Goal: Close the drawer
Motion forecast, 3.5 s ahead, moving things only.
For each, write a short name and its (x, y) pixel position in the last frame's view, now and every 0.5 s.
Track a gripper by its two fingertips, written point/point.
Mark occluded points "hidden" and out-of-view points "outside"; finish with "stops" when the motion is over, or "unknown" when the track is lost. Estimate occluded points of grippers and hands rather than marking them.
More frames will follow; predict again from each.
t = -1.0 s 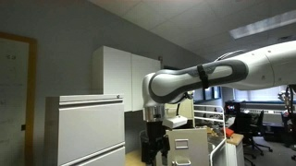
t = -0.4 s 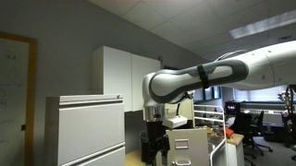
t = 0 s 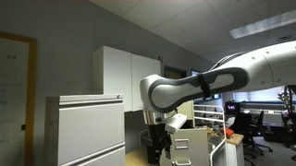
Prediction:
beige filing cabinet drawer: (183, 151) (183, 151) (182, 151) (181, 150) (180, 150) (177, 145) (176, 141) (175, 138)
black robot gripper: (170, 161)/(159, 164) outside outside outside (176, 152)/(166, 158) (176, 140)/(167, 146) (174, 134)/(165, 139) (172, 129)/(164, 134)

